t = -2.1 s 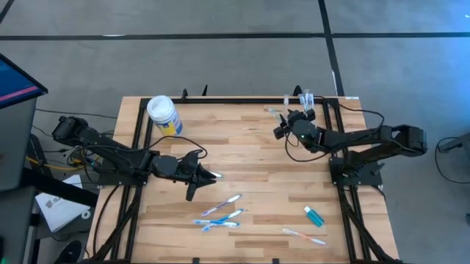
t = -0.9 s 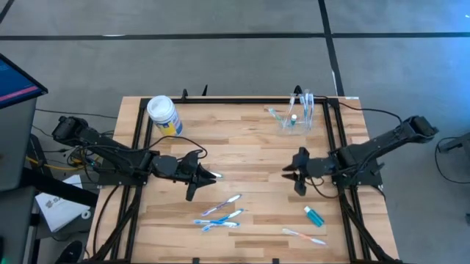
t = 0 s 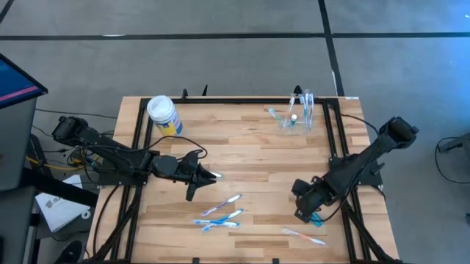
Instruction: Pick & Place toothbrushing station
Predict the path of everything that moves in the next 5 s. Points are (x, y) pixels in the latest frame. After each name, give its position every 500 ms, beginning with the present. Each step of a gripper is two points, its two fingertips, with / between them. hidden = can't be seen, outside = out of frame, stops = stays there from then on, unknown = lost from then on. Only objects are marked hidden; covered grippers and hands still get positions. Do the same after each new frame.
small blue mouthwash bottle: (314, 216) (314, 216) (316, 218) (316, 218) (316, 218) (316, 218) (316, 218) (316, 218) (316, 219) (303, 194) (300, 184)
robot's right gripper: (301, 206)/(303, 202) (306, 212)/(309, 208) (307, 212)/(310, 207) (306, 211)/(309, 207) (307, 212)/(310, 208) (306, 211)/(309, 207) (306, 212)/(309, 208) (306, 214)/(309, 210) (303, 211)/(305, 208) (295, 197)/(297, 193) (292, 178)/(295, 175)

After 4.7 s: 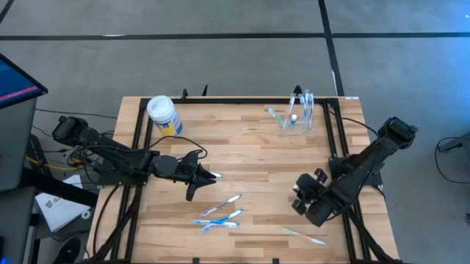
small blue mouthwash bottle: (303, 194) (298, 178) (300, 165) (302, 152) (305, 143) (304, 139) (298, 140) (296, 135) (293, 130) (292, 124) (295, 121)
robot's right gripper: (294, 189)/(296, 185) (291, 171)/(294, 168) (293, 159)/(296, 156) (298, 145)/(301, 143) (303, 136)/(306, 134) (303, 131)/(307, 129) (296, 132)/(300, 131) (285, 132)/(289, 130) (284, 124)/(287, 122) (289, 116)/(293, 114) (293, 111)/(297, 110)

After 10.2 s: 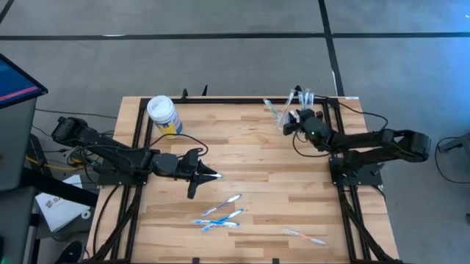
robot's right gripper: (289, 113)/(295, 110) (282, 123)/(287, 119) (277, 143)/(279, 138) (275, 169)/(276, 164) (278, 202)/(277, 197) (283, 228)/(283, 222) (288, 235)/(288, 228) (288, 236)/(289, 230) (286, 237)/(286, 231) (285, 237)/(286, 231) (285, 234)/(285, 234)

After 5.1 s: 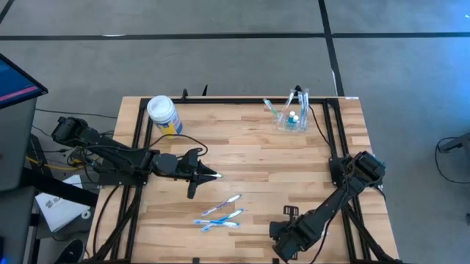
orange and white toothbrush: (304, 233) (300, 225) (290, 215) (281, 205) (269, 196) (255, 190) (246, 186) hidden hidden hidden hidden
robot's right gripper: (283, 233)/(283, 233) (278, 222)/(278, 222) (270, 212)/(270, 212) (265, 202)/(265, 202) (253, 198)/(253, 198) (241, 191)/(241, 191) (229, 183)/(229, 183) (219, 172)/(219, 172) (214, 161)/(214, 161) (214, 146)/(214, 146) (236, 137)/(236, 137)

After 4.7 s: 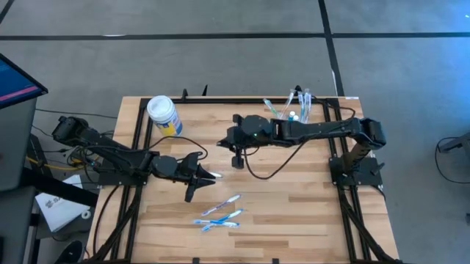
orange and white toothbrush: hidden hidden (295, 115) (301, 112) (307, 109) (308, 108) (309, 108) (309, 108) (308, 108) stops
robot's right gripper: (217, 144)/(217, 144) (249, 133)/(249, 133) (285, 112)/(285, 112) (298, 106)/(298, 106) (307, 102)/(307, 102) (311, 100)/(311, 100) (313, 99)/(313, 99) (313, 99)/(313, 99) (310, 100)/(310, 100) (307, 102)/(307, 102) (304, 105)/(304, 105)

